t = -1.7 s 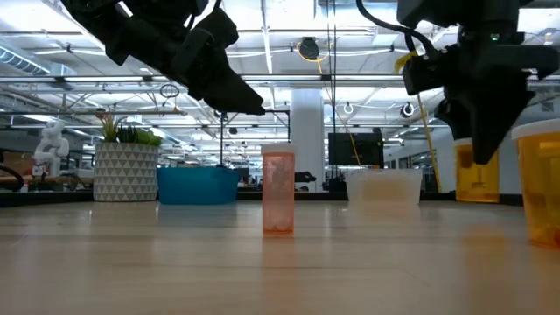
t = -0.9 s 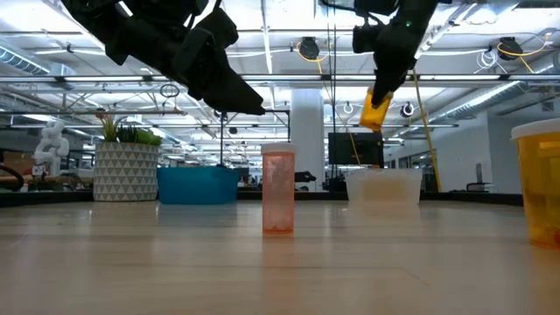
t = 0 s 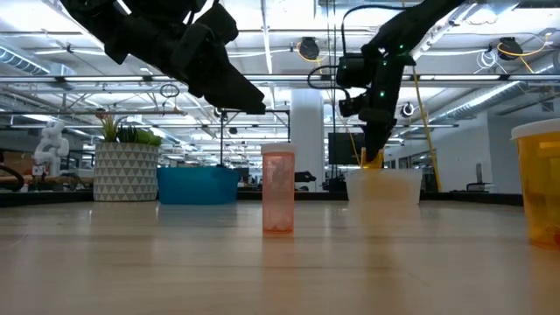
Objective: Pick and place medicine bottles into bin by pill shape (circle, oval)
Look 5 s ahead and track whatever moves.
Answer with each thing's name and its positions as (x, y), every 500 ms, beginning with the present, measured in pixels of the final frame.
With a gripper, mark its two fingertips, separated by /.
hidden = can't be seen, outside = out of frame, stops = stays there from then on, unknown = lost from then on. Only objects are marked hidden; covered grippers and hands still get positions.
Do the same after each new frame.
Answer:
large amber pill bottle: (372, 166) (373, 182) (373, 186) stops
robot's left gripper: (266, 109)/(264, 100) (266, 109)/(264, 100) (266, 109)/(264, 100) (266, 108)/(263, 99) (258, 112)/(247, 103) (237, 88)/(216, 67) (259, 86)/(223, 67) (296, 130)/(261, 124) (299, 152)/(266, 154) (293, 155)/(271, 156) (294, 161)/(272, 165)
robot's right gripper: (372, 159)/(373, 158) (371, 176)/(373, 175) (367, 176)/(369, 174) (364, 169)/(367, 167) (364, 99)/(370, 103) (381, 79)/(382, 86) (383, 75)/(381, 83) (388, 80)/(385, 86) stops

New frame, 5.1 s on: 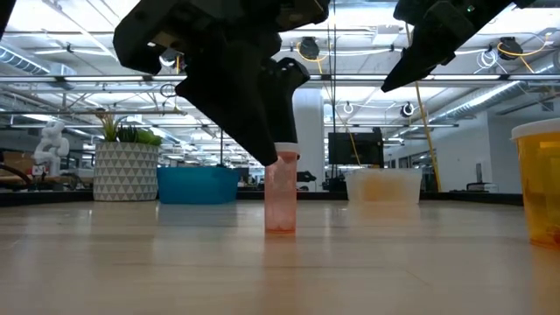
pink pill bottle: (281, 188) (281, 188) (281, 188) (282, 187) (269, 148) (247, 81) (225, 116) (204, 151) (199, 169) hidden hidden
robot's left gripper: (294, 161)/(272, 164) (294, 160)/(272, 164) (294, 160)/(272, 164) (291, 161)/(276, 164) (277, 138)/(265, 140) (248, 70)/(244, 71) (217, 97)/(217, 99) (199, 143)/(199, 146) (196, 161)/(197, 164) (195, 175)/(196, 178) (191, 176)/(193, 182)

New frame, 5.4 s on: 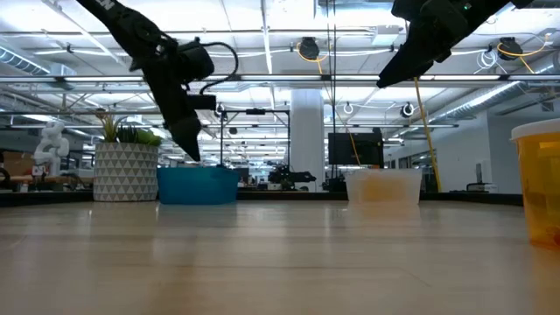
robot's left gripper: (194, 156)/(197, 163) (195, 119)/(195, 121) (206, 97)/(201, 95) (211, 89)/(206, 87) (219, 82)/(216, 78) (224, 78)/(222, 74) (227, 76)/(226, 71) (227, 75)/(227, 71) (227, 75)/(227, 71) (234, 71)/(237, 64) (256, 71)/(254, 58)
robot's right gripper: (383, 75)/(381, 82) (392, 73)/(388, 83) (487, 94)/(470, 113) outside outside/(555, 190) outside outside/(545, 218) outside/(534, 224) outside/(538, 223) (524, 203)/(500, 203) (399, 179)/(392, 181)

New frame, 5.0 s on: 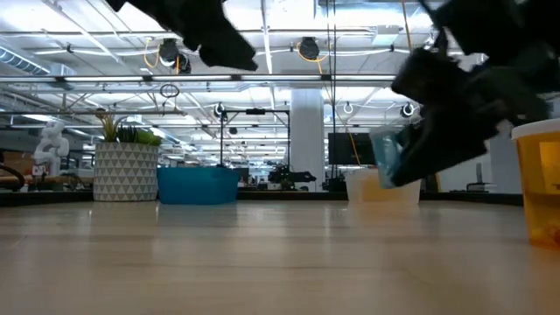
light blue pill bottle: (388, 157) (363, 147) (343, 140) (343, 140) (342, 139) (342, 139) (342, 139) (339, 141) (305, 127) (251, 124) (221, 145)
robot's left gripper: (256, 71)/(254, 58) (281, 92)/(276, 76) (322, 102)/(322, 93) (335, 121)/(334, 115) (341, 122)/(341, 117) (343, 125)/(343, 122) (343, 130)/(343, 128) (343, 130)/(342, 129) (316, 123)/(314, 121) (254, 109)/(254, 108) (219, 140)/(222, 141)
robot's right gripper: (399, 179)/(392, 181) (343, 150)/(343, 153) (349, 159)/(349, 162) (349, 158)/(349, 161) (347, 156)/(347, 159) (347, 156)/(347, 159) (346, 156)/(346, 158) (346, 156)/(346, 158) (356, 152)/(356, 159) (379, 123)/(374, 135) (380, 120)/(373, 130)

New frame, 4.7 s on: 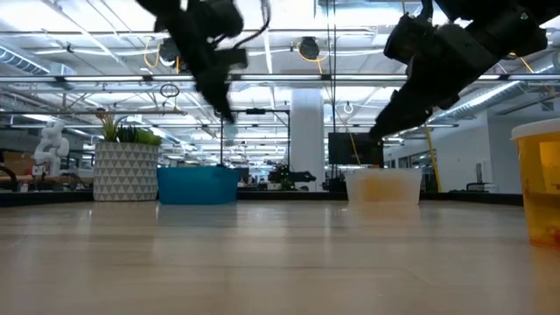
light blue pill bottle: (230, 129) (214, 157) hidden hidden hidden hidden hidden hidden hidden hidden hidden
robot's left gripper: (233, 123)/(235, 123) (215, 148)/(217, 150) (212, 163)/(215, 165) (214, 178)/(216, 180) (215, 179)/(217, 182) (212, 180)/(214, 183) (212, 180)/(214, 183) (212, 180)/(215, 183) (211, 176)/(215, 182) (197, 123)/(199, 124) (153, 93)/(139, 85)
robot's right gripper: (381, 120)/(375, 132) (377, 116)/(370, 126) (377, 116)/(370, 126) (374, 115)/(369, 125) (372, 111)/(366, 121) stops

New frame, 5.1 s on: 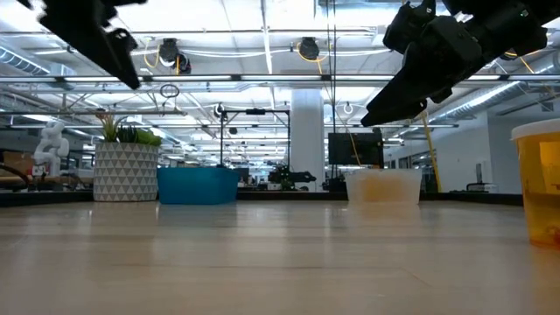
small pale yellow pill bottle: hidden hidden hidden hidden hidden hidden hidden hidden hidden (162, 121) (188, 129)
robot's left gripper: (140, 90)/(121, 78) (55, 57)/outside outside outside outside outside outside outside (47, 152)/(13, 153) (169, 108)/(161, 109) (189, 127)/(187, 128)
robot's right gripper: (372, 108)/(366, 120) (370, 106)/(365, 118) (370, 106)/(365, 118) (370, 106)/(365, 118) (372, 105)/(365, 118) (372, 105)/(365, 118) (374, 104)/(366, 117) (374, 104)/(367, 117) (374, 104)/(367, 117) (377, 104)/(369, 118) (381, 99)/(371, 115)

